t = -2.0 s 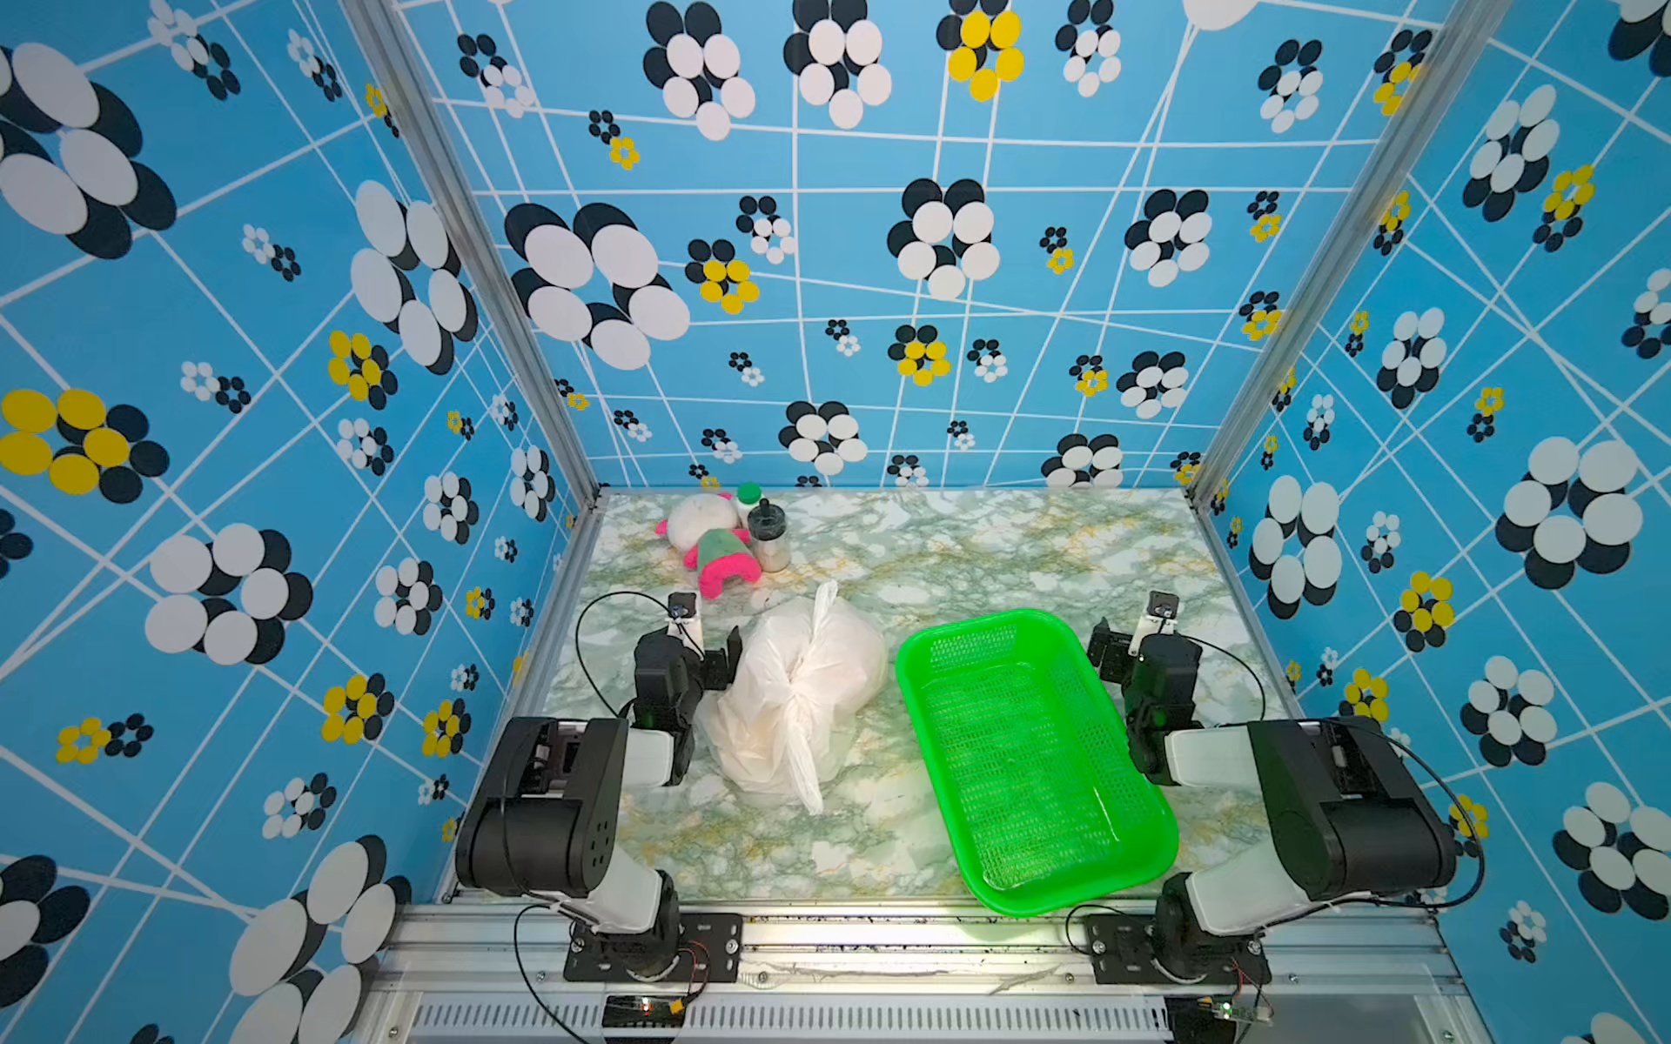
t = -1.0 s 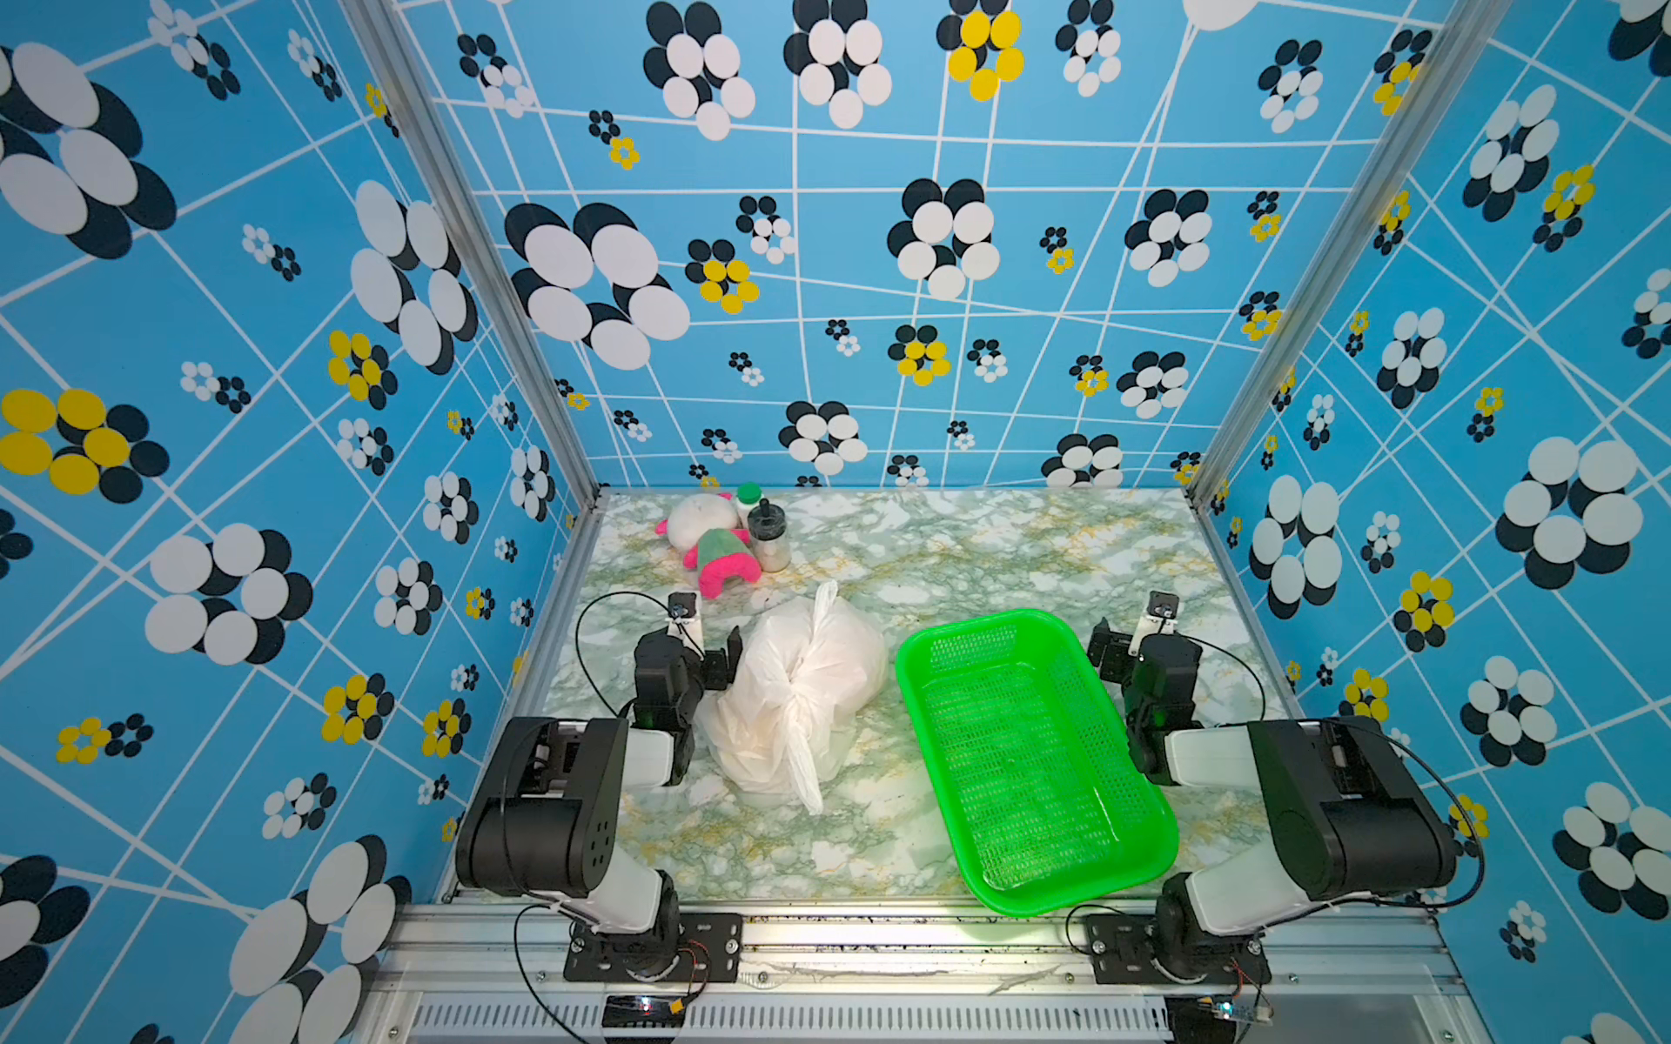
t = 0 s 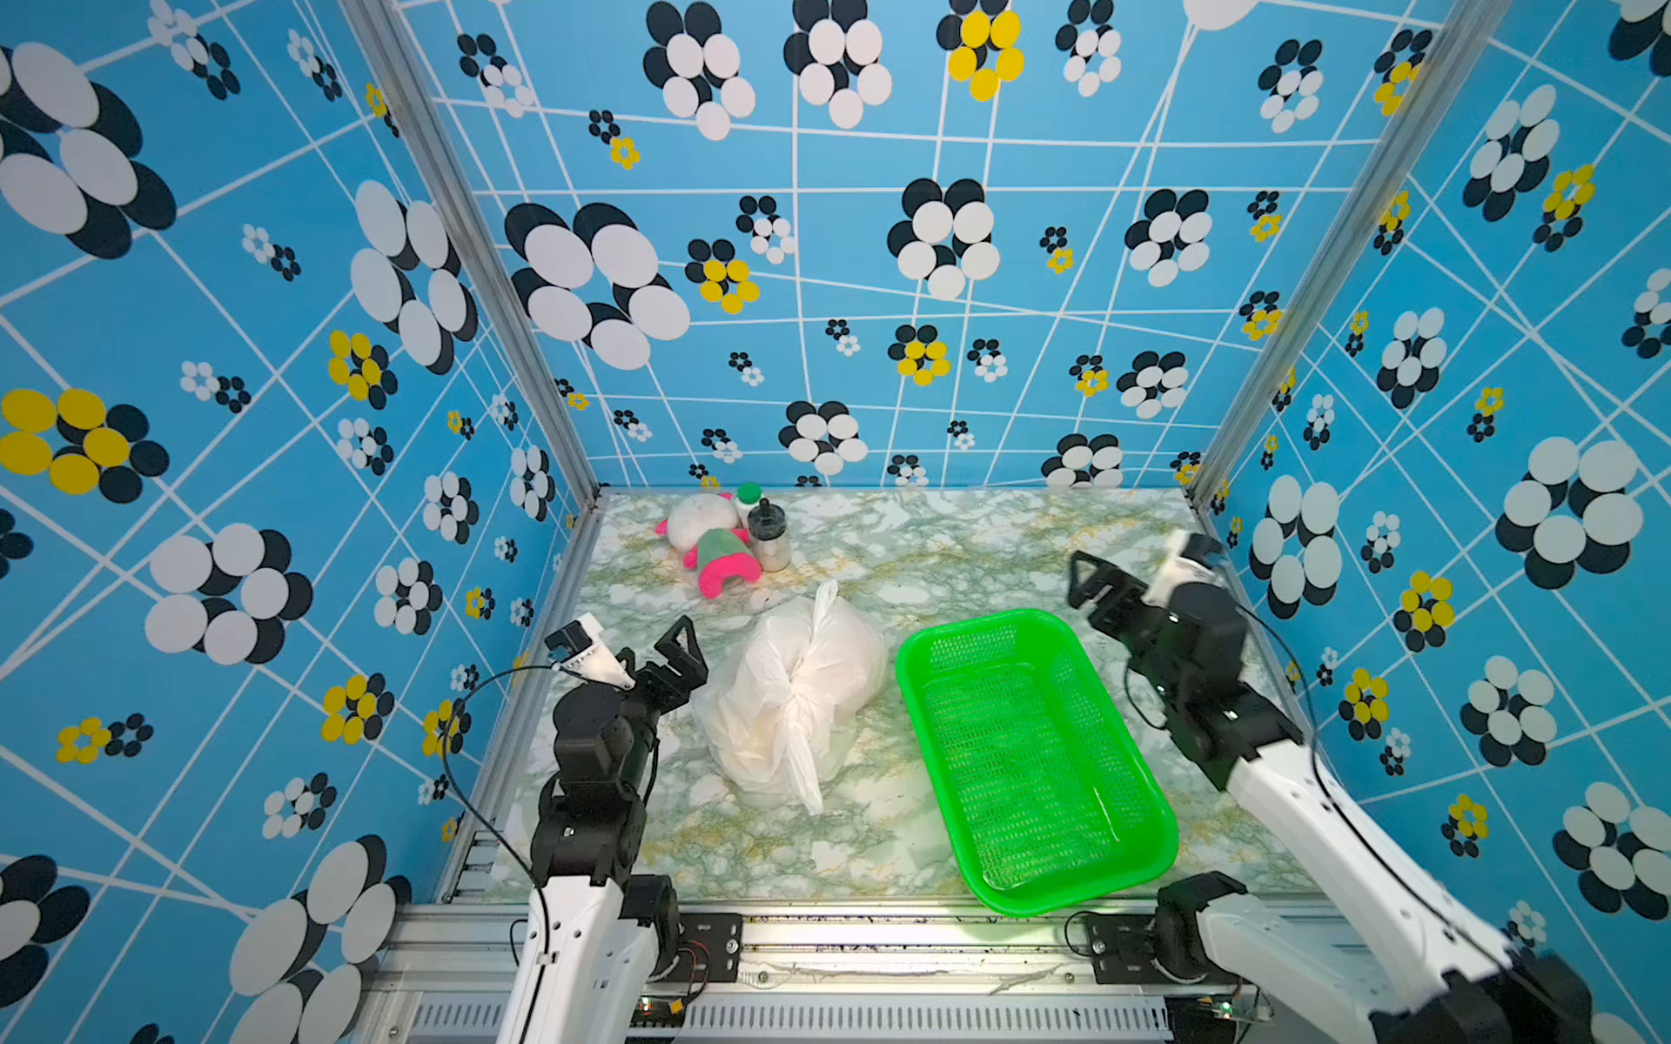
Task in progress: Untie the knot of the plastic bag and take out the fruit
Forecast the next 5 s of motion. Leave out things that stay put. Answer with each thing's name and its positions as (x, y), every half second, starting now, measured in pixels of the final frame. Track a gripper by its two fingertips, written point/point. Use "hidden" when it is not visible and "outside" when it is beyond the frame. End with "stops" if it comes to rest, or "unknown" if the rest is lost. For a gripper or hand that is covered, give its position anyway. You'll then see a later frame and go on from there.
green plastic basket: (1034, 757) (1034, 757) (1015, 715) (1013, 681) stops
robot's left gripper: (630, 647)/(686, 620) (710, 640)/(771, 628) (708, 628)/(773, 617) (703, 630)/(768, 617) (692, 677)/(756, 662) (699, 716)/(755, 696) (700, 722)/(758, 702) (709, 725)/(764, 710) (724, 704)/(786, 694) (760, 671)/(761, 671) (724, 663)/(724, 663)
robot's right gripper: (1073, 557)/(1123, 584) (937, 627)/(989, 641) (965, 621)/(1011, 642) (988, 585)/(1036, 601) (851, 616)/(902, 583) (800, 695)/(830, 657) (805, 705)/(829, 670) (816, 690)/(818, 687) (813, 687)/(813, 686) (818, 689)/(819, 689) (838, 672)/(838, 672)

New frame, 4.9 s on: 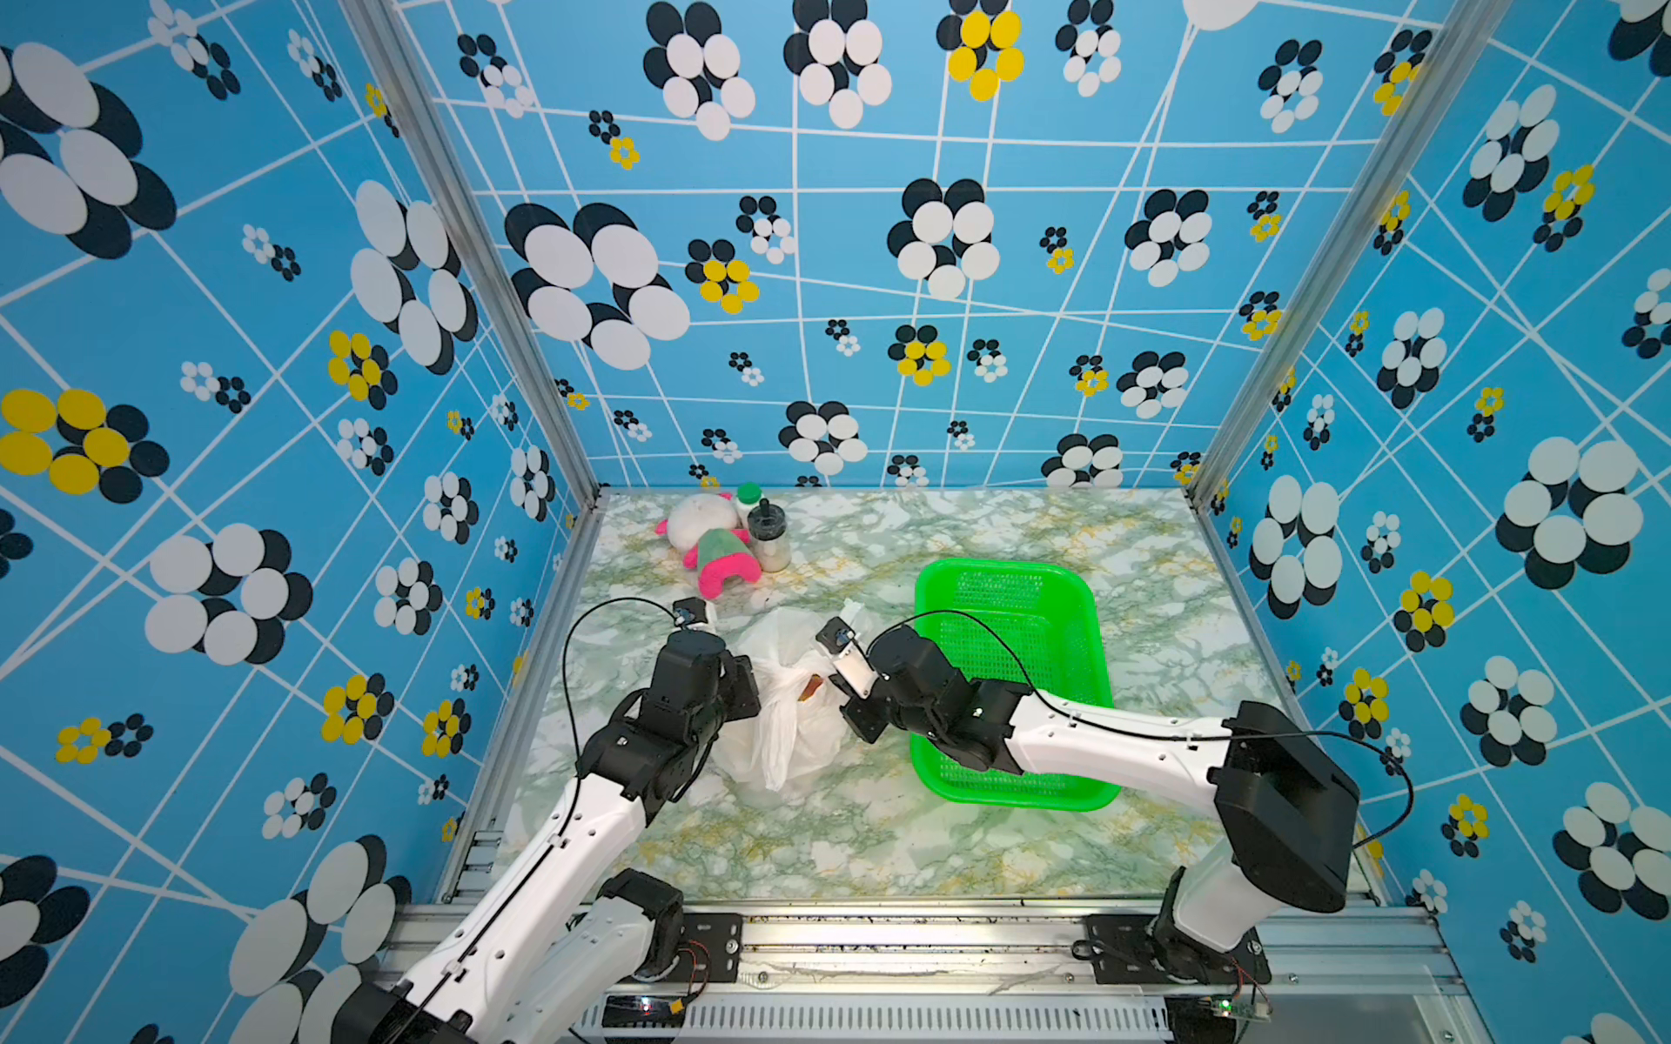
robot's left gripper: (736, 663)/(737, 663) (705, 668)/(738, 661) (714, 667)/(787, 674) (727, 682)/(798, 696) (739, 687)/(808, 703) (753, 686)/(819, 703) (775, 673)/(776, 673) (721, 657)/(722, 657) (744, 666)/(744, 666) (744, 667)/(744, 667) (740, 670)/(781, 674)
robot's right gripper: (832, 678)/(832, 678) (841, 680)/(865, 655) (816, 666)/(845, 634) (830, 663)/(834, 659) (844, 667)/(844, 667) (843, 667)/(843, 667) (856, 654)/(856, 654) (919, 624)/(919, 624) (877, 655)/(934, 621) (836, 645)/(893, 603) (867, 609)/(868, 608)

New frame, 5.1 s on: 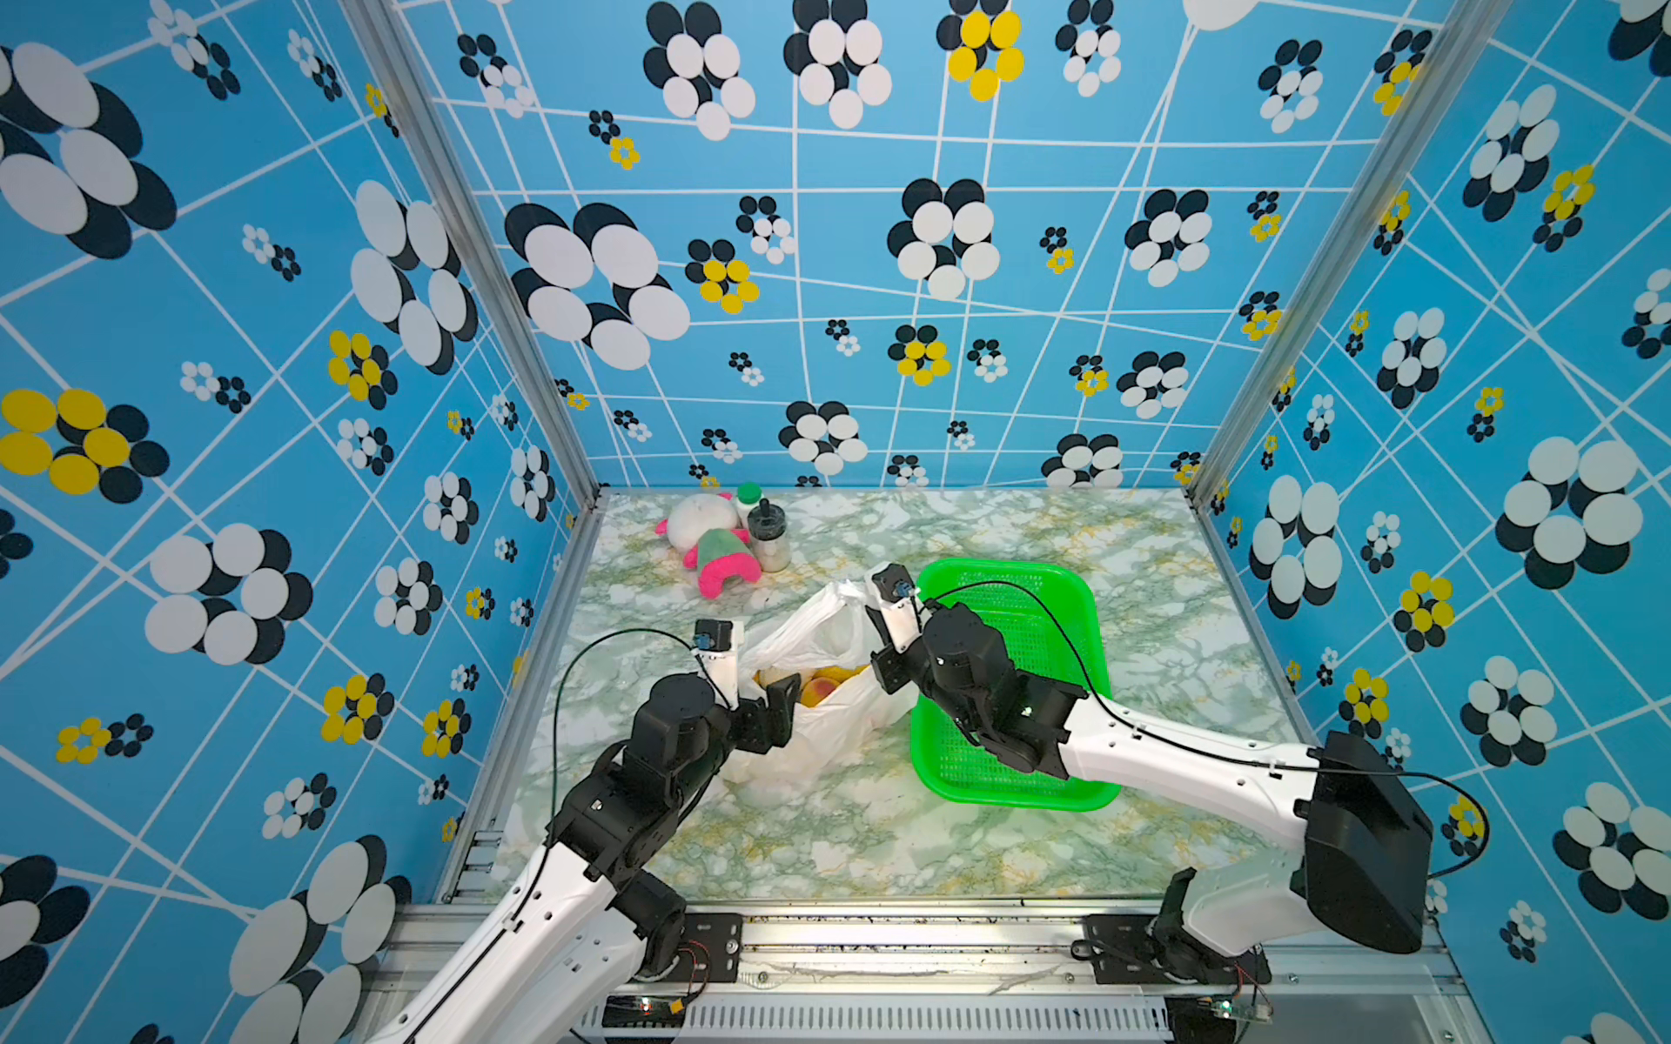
white plastic bag: (815, 684) (814, 682) (812, 686) (803, 675) (781, 630) (760, 587) (782, 666) stops
orange fruit: (835, 679) (843, 673) (841, 681) (841, 681) hidden hidden (815, 646) (828, 650) hidden hidden hidden
robot's left gripper: (743, 668)/(798, 677) (743, 622)/(814, 637) (748, 593)/(821, 611) (767, 592)/(767, 592) (699, 534)/(699, 534) (657, 468)/(657, 468) (693, 602)/(693, 601) (669, 608)/(741, 604) (793, 557)/(859, 602) (722, 586)/(792, 619) (729, 604)/(797, 639)
robot's right gripper: (867, 609)/(868, 608) (865, 616)/(865, 616) (862, 627)/(862, 627) (834, 609)/(861, 592) (846, 519)/(846, 519) (823, 413)/(824, 413) (847, 580)/(848, 580) (882, 611)/(918, 596) (906, 627)/(962, 602) (861, 713)/(916, 656) (857, 666)/(895, 637)

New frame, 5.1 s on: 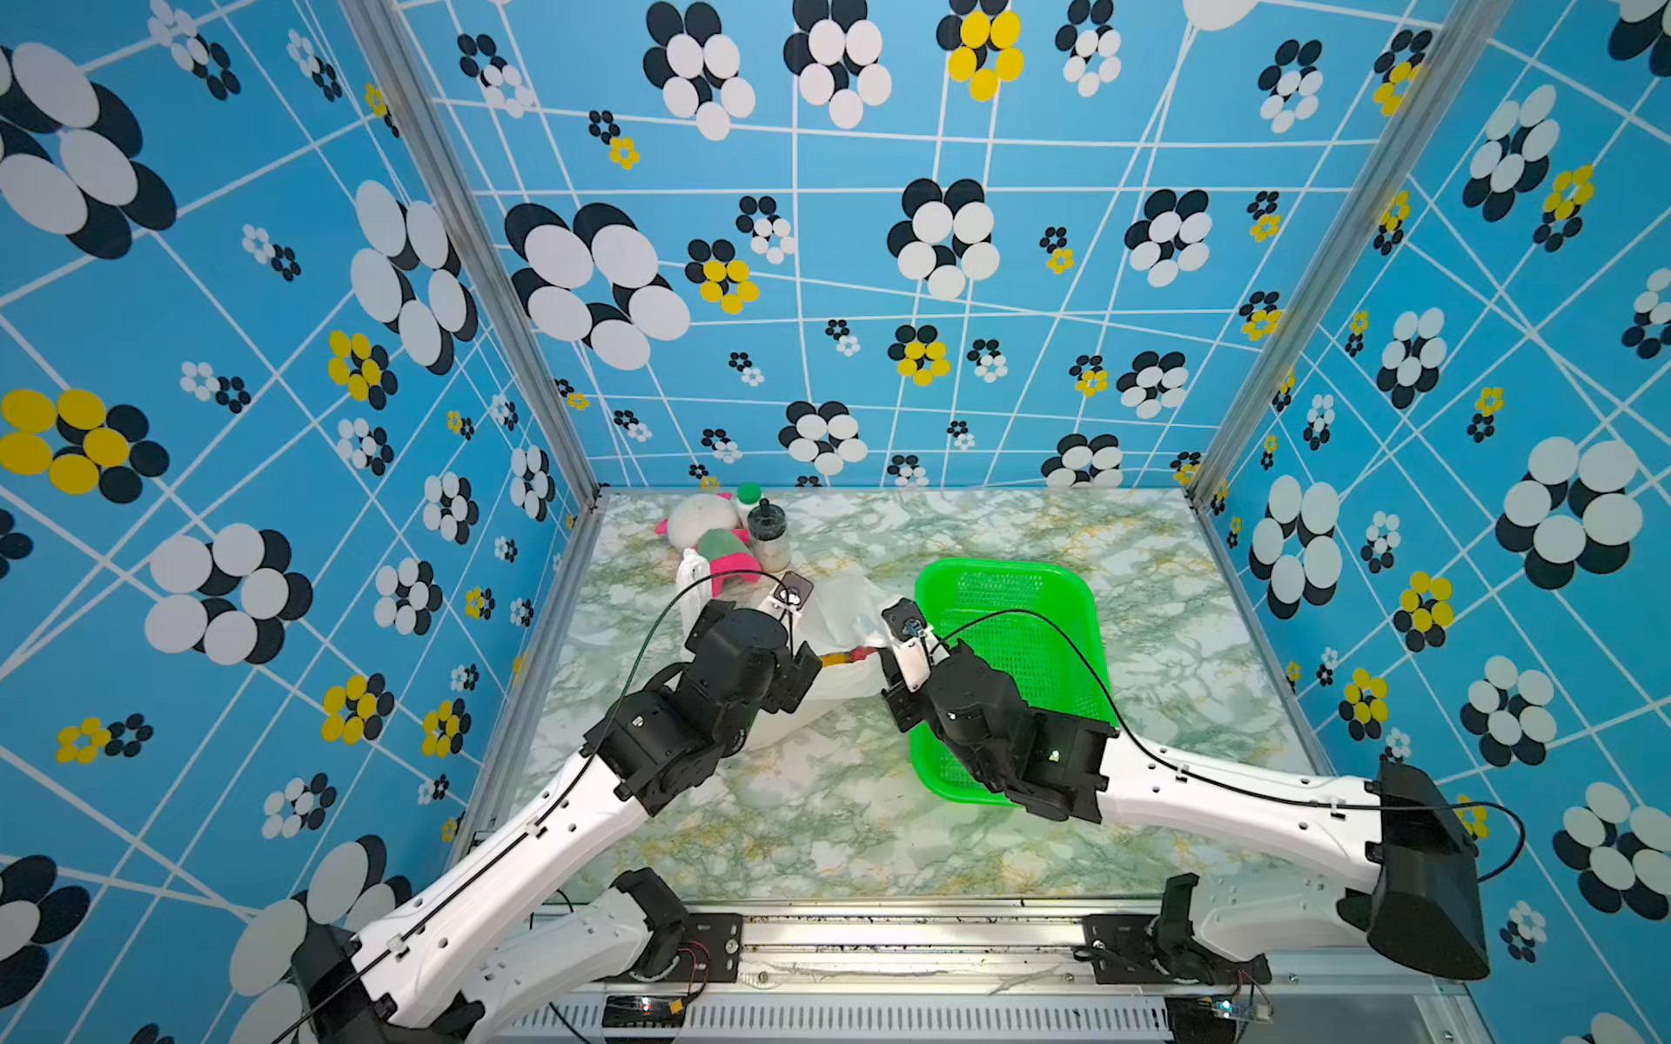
white plastic bag: (791, 666) (794, 666) (794, 662) (794, 658) (799, 631) (812, 569) (819, 649) (822, 672) stops
orange fruit: hidden hidden hidden hidden (830, 629) hidden hidden (850, 670) stops
robot's left gripper: (737, 605)/(802, 644) (769, 597)/(819, 646) (771, 611)/(816, 665) (769, 606)/(785, 622) (750, 485)/(751, 485) (769, 432)/(770, 433) (776, 574)/(776, 574) (782, 581)/(783, 581) stops
robot's right gripper: (877, 643)/(893, 632) (905, 627)/(905, 627) (913, 627)/(913, 627) (914, 628)/(914, 628) (890, 619)/(890, 619) (873, 593)/(873, 593) (911, 651)/(926, 647) (860, 697)/(904, 666) (816, 679)/(841, 668) (789, 723)/(822, 706) (790, 734)/(836, 714)

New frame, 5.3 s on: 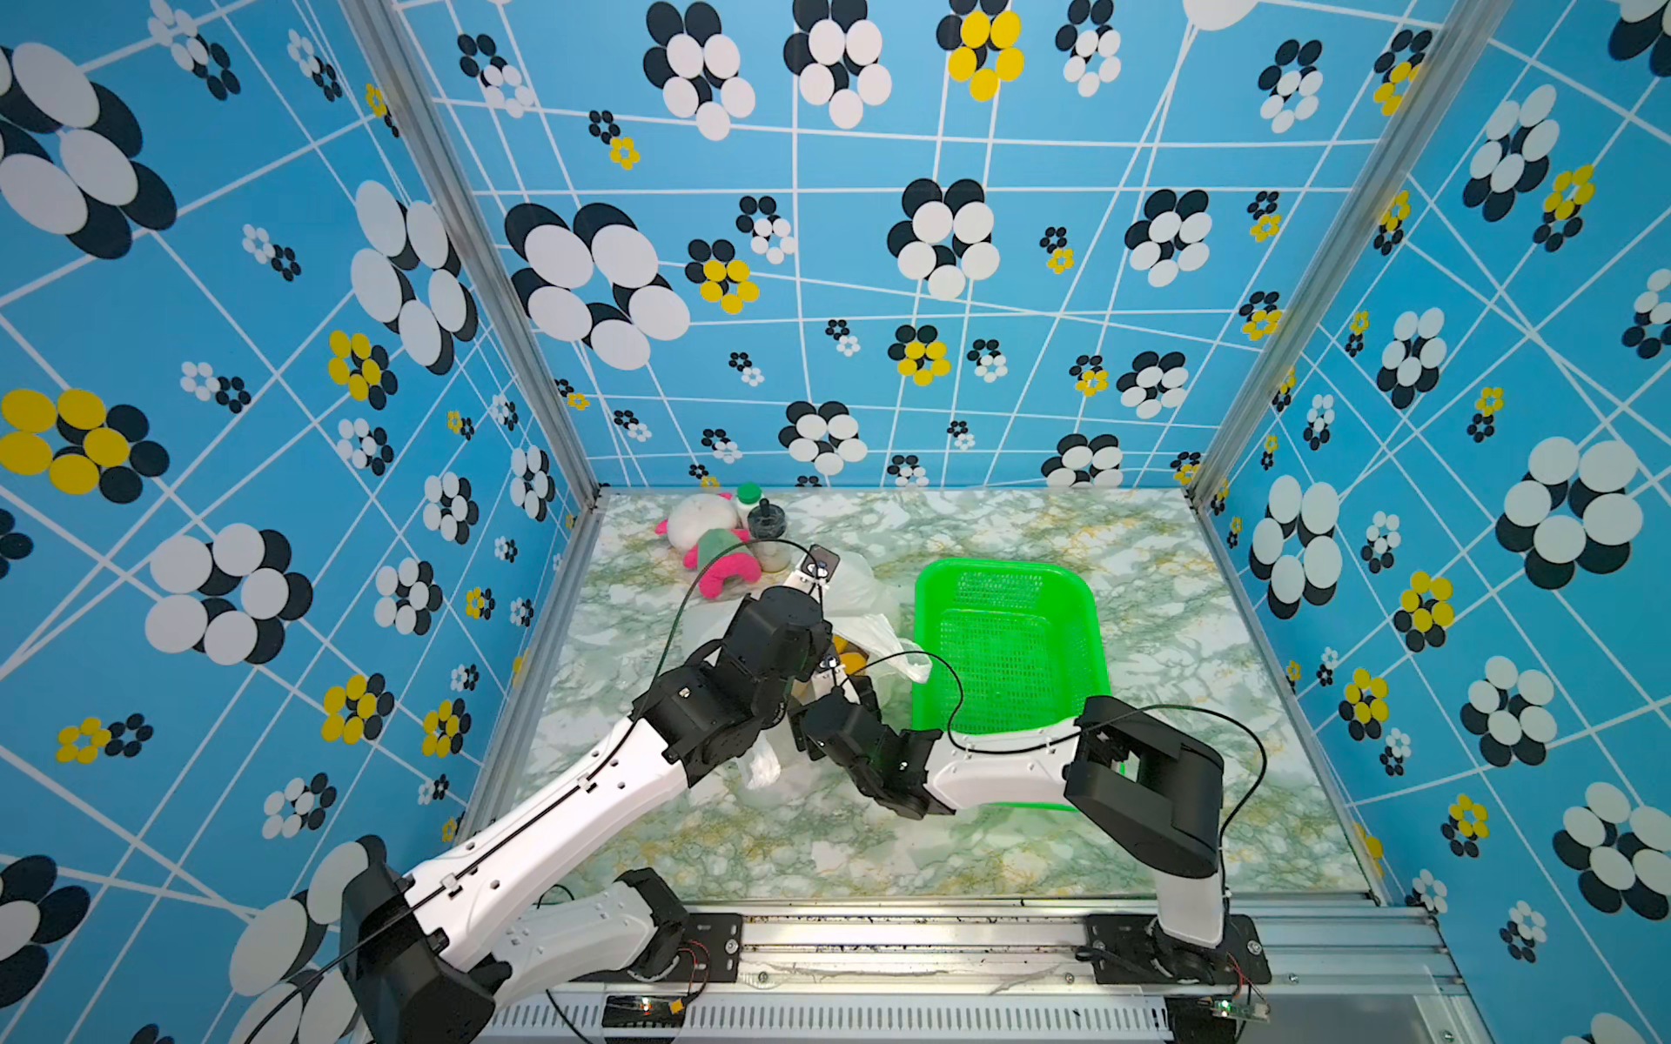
pale yellow pear: hidden hidden hidden (809, 699) (838, 709) (963, 644) (1047, 630) hidden hidden (1039, 613) (1041, 612)
robot's right gripper: (791, 698)/(836, 679) (764, 699)/(813, 671) (767, 688)/(799, 669) (783, 708)/(818, 684) (823, 726)/(856, 699) (941, 659)/(981, 639) (1038, 631)/(1081, 635) (1036, 613)/(1074, 621) (1039, 598)/(1075, 607) (1025, 597)/(1072, 608) (1014, 589)/(1076, 595)

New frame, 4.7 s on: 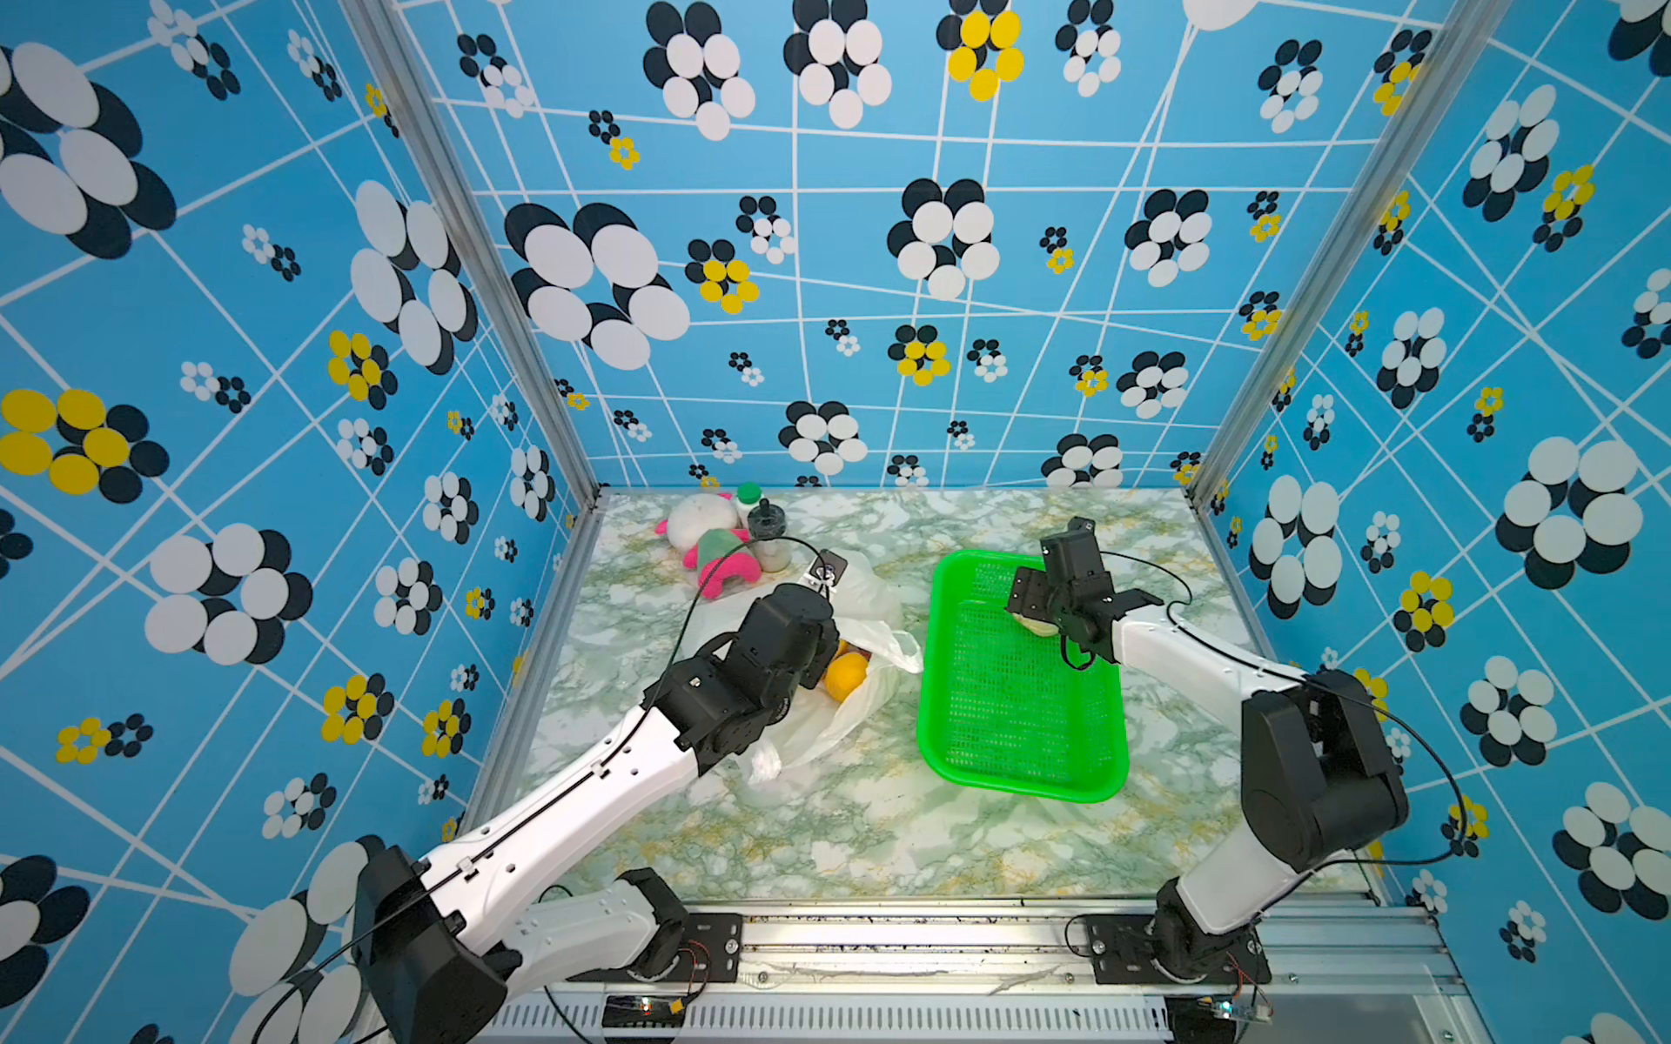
orange fruit: (843, 673) (843, 673) (844, 674) (847, 676) (849, 676) (849, 676) (849, 676) hidden hidden (855, 669) (930, 673)
robot's right gripper: (1020, 586)/(1076, 598) (999, 620)/(1058, 610) (971, 630)/(1033, 631) (998, 633)/(1061, 631) (913, 704)/(967, 669) (806, 739)/(835, 712) (819, 698)/(859, 676) (822, 686)/(872, 665) (833, 687)/(864, 674) (829, 688)/(861, 670) (928, 680)/(962, 662)

